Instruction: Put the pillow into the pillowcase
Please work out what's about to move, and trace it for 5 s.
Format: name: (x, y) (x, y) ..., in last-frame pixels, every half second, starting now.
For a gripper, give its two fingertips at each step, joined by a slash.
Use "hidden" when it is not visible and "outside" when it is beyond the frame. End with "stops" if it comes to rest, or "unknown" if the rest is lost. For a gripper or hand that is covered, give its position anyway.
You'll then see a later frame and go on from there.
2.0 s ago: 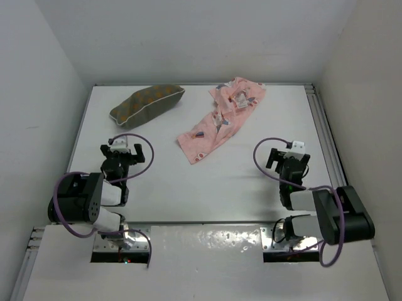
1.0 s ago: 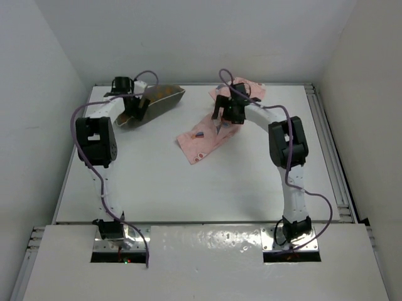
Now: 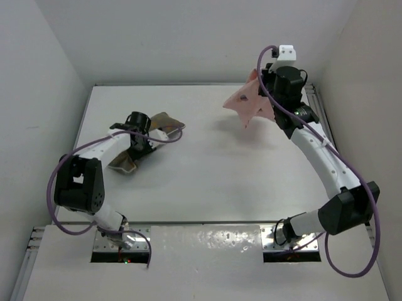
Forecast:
grey pillow with orange dots: (145, 142) (148, 147) (150, 150) stops
pink printed pillowcase: (254, 102) (242, 120) (235, 131) (233, 132) (221, 146) (214, 151) (208, 151) (201, 127) (199, 118) (201, 118) (205, 121)
robot's left gripper: (133, 152)/(136, 159) (135, 129)/(150, 142) (188, 132)/(200, 147) (204, 145)/(205, 146) (204, 141)/(208, 161) (203, 125)/(212, 136) (205, 122)/(206, 123) (197, 81)/(198, 82) (207, 96)/(207, 97) (202, 96)/(203, 96) (206, 97)/(207, 98)
robot's right gripper: (261, 77)/(262, 77) (204, 136)/(219, 127) (250, 122)/(266, 129) (251, 133)/(252, 133) (231, 126)/(231, 126) (229, 138)/(229, 138) (239, 137)/(239, 137) (256, 108)/(266, 111) (217, 109)/(231, 117) (228, 119)/(229, 119) (230, 110)/(246, 117)

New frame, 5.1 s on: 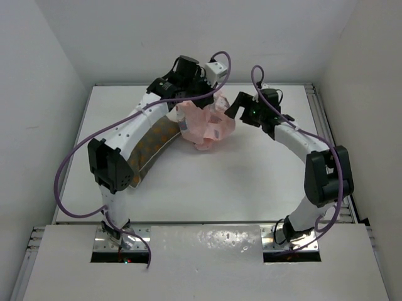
grey pillow with orange dots: (150, 150) (150, 150) (150, 150) (149, 151) (152, 153) (191, 156) (188, 162) (191, 162) stops
pink printed pillowcase: (205, 121) (230, 118) (256, 115) (274, 115) (257, 132) (255, 134) (248, 140) (247, 139) (247, 140) (250, 138) (256, 134)
robot's left gripper: (212, 100)/(213, 101) (212, 101)/(213, 102) (190, 92)/(207, 107) (155, 122)/(171, 134) (161, 135)/(164, 138) (209, 145)/(210, 149) (208, 143)/(209, 147) (206, 128)/(217, 146) (211, 119)/(220, 134) (217, 130)/(217, 131) (202, 139)/(203, 141)
robot's right gripper: (226, 112)/(243, 118) (232, 127)/(235, 128) (255, 105)/(255, 105) (264, 91)/(264, 91) (250, 116)/(250, 116) (236, 120)/(236, 120) (225, 133)/(225, 133) (223, 135)/(224, 135) (220, 139)/(220, 139) (215, 146)/(228, 147) (239, 152)/(242, 153)

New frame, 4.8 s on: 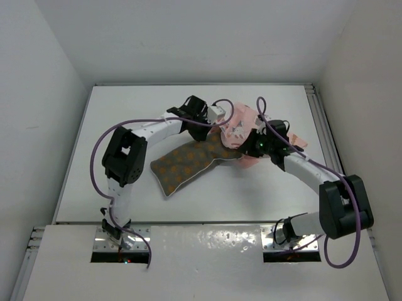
grey pillow with orange dots: (193, 161) (193, 161) (192, 160) (191, 156) (192, 153) (192, 153) (191, 152) (190, 149) stops
pink printed pillowcase: (254, 134) (259, 134) (257, 132) (255, 128) (254, 125) (252, 124) (255, 126) (261, 134) stops
robot's left gripper: (205, 139)/(206, 140) (203, 138)/(210, 155) (200, 150)/(205, 160) (201, 151)/(202, 153) (200, 141)/(202, 144) stops
robot's right gripper: (237, 149)/(237, 149) (241, 155)/(250, 158) (242, 158)/(248, 162) (243, 158)/(243, 158) (247, 159)/(249, 161) (235, 145)/(242, 148) (243, 154)/(243, 154) (244, 167)/(251, 169) (240, 152)/(245, 152) (234, 151)/(239, 151) (233, 153)/(237, 153)

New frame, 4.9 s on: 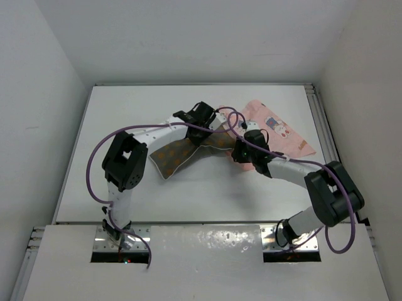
grey pillow with orange dots: (190, 149) (189, 150) (189, 150) (189, 151) (189, 152) (191, 156) (211, 166) (212, 166) (212, 166) (213, 165) (218, 160)
pink printed pillowcase: (263, 135) (260, 133) (261, 132) (264, 134) (263, 136) (251, 130) (220, 115) (213, 114) (211, 111) (207, 112) (205, 112)
robot's left gripper: (198, 141)/(199, 143) (197, 141)/(199, 143) (197, 141)/(199, 143) (200, 142)/(202, 144) (194, 119)/(207, 130) (175, 137)/(181, 141) (193, 157)/(199, 165) (183, 120)/(194, 129) (182, 127)/(186, 131) (184, 132)/(185, 132) (181, 137)/(182, 138)
robot's right gripper: (233, 154)/(237, 154) (234, 149)/(234, 149) (241, 139)/(242, 139) (228, 152)/(230, 152) (229, 145)/(243, 147) (226, 139)/(230, 141) (205, 127)/(208, 127) (211, 123)/(224, 125) (209, 139)/(226, 138) (209, 150)/(211, 150) (214, 137)/(215, 137)

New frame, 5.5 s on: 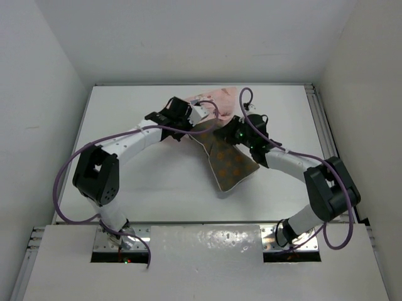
grey pillow with orange dots: (224, 154) (226, 153) (229, 155) (232, 157) (229, 166) (229, 168) (226, 166) (225, 164) (225, 164) (224, 163) (226, 148)
pink printed pillowcase: (203, 112) (208, 114) (206, 118) (205, 121) (203, 119) (202, 120) (207, 122) (210, 121) (211, 119) (210, 117) (206, 116)
robot's left gripper: (180, 132)/(181, 133) (182, 120)/(183, 121) (187, 128)/(187, 129) (204, 142)/(205, 145) (205, 135)/(212, 148) (210, 141)/(211, 142) (223, 134)/(223, 135) (223, 137)/(224, 139) (191, 136)/(195, 142) (183, 147)/(192, 159) (196, 149)/(197, 150)
robot's right gripper: (216, 131)/(217, 131) (223, 127)/(224, 128) (227, 126)/(228, 126) (225, 133)/(226, 134) (222, 143)/(223, 144) (222, 146)/(223, 146) (220, 144)/(221, 144) (222, 136)/(225, 137) (233, 144)/(242, 145) (221, 160)/(240, 160) (221, 148)/(222, 148)

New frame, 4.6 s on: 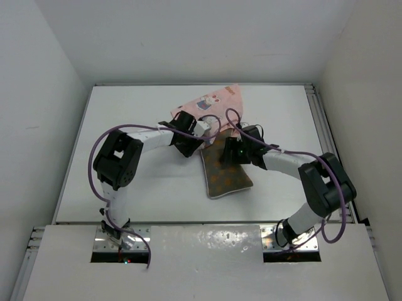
grey pillow with orange dots: (224, 163) (227, 146) (222, 150) (218, 163) (217, 164) (217, 162) (219, 160) (218, 158) (217, 157) (217, 157) (218, 165)
pink printed pillowcase: (210, 117) (206, 116) (192, 123) (181, 133) (184, 133) (190, 131) (203, 131) (208, 127) (211, 124) (212, 123) (212, 128)
robot's left gripper: (186, 148)/(192, 155) (199, 150)/(200, 151) (201, 156)/(201, 157) (195, 141)/(200, 155) (202, 136)/(205, 140) (216, 133)/(217, 134) (221, 138)/(222, 139) (205, 125)/(213, 142) (181, 150)/(190, 163) (185, 160)/(190, 166) (198, 162)/(198, 162)
robot's right gripper: (221, 159)/(234, 160) (222, 138)/(223, 139) (219, 137)/(220, 138) (214, 153)/(216, 154) (212, 155)/(214, 155) (212, 153)/(213, 153) (215, 146)/(217, 146) (211, 147)/(226, 150) (240, 135)/(250, 139) (235, 125)/(244, 130) (238, 149)/(238, 149)

